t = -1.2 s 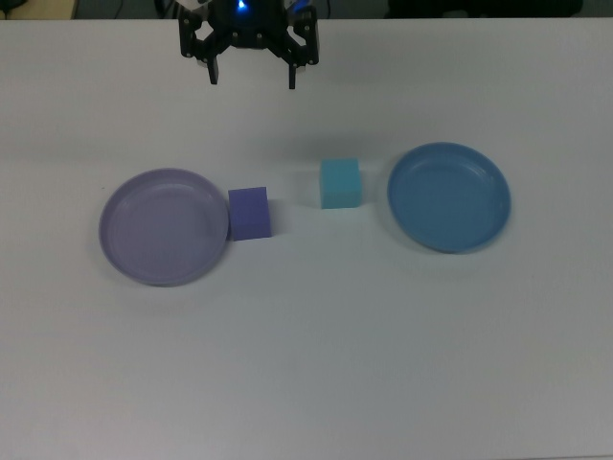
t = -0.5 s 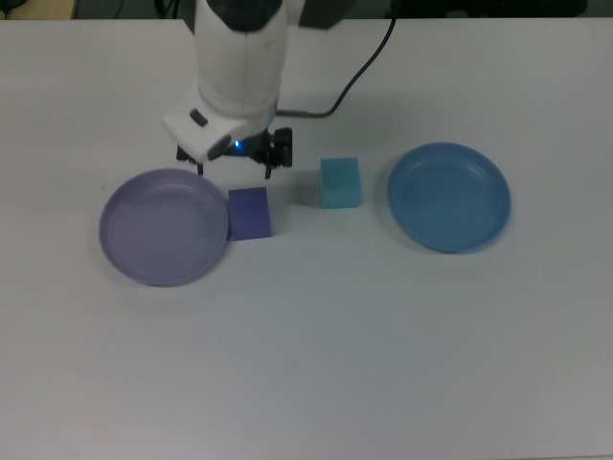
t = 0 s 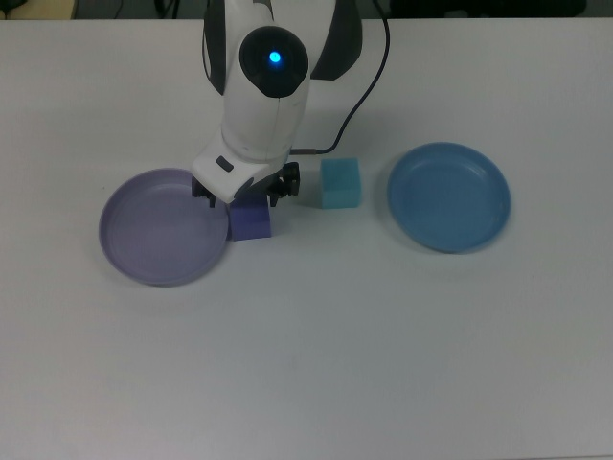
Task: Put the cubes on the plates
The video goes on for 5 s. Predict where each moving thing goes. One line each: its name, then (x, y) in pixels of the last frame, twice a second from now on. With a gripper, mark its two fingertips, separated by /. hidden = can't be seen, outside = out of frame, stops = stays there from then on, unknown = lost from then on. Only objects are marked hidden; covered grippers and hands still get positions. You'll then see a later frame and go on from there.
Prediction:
purple cube: (250, 214) (249, 214) (209, 216) (156, 225) (156, 237) stops
teal cube: (340, 183) (340, 183) (340, 183) (340, 183) (340, 183) (340, 183) (340, 183) (342, 185) (362, 185) (423, 176) (435, 187)
gripper: (215, 202)/(271, 202) (225, 214)/(264, 213) (200, 205)/(238, 207) (127, 211)/(178, 218) (171, 199)/(231, 202) (291, 173)/(346, 164) (313, 168)/(365, 157) (324, 177)/(366, 167) (329, 176)/(362, 169) (408, 164)/(441, 157) (416, 178)/(454, 171)

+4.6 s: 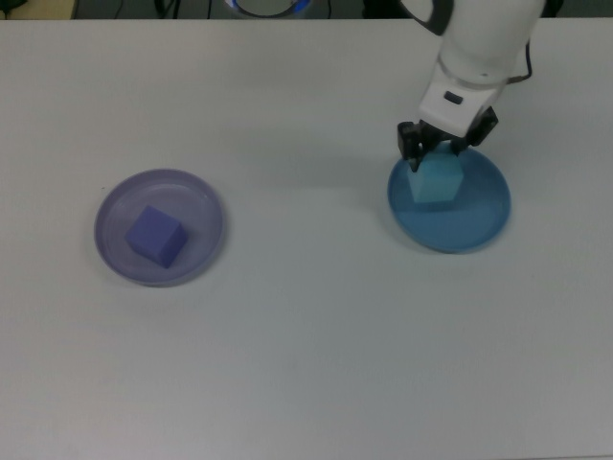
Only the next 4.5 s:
teal cube: (435, 176) (435, 189) stops
gripper: (415, 166)/(448, 159) (415, 179)/(456, 170) (397, 148)/(456, 144) (238, 91)/(305, 104) (218, 95)/(284, 105) (228, 107)/(293, 116) (227, 109)/(293, 118) (219, 108)/(284, 119) stops

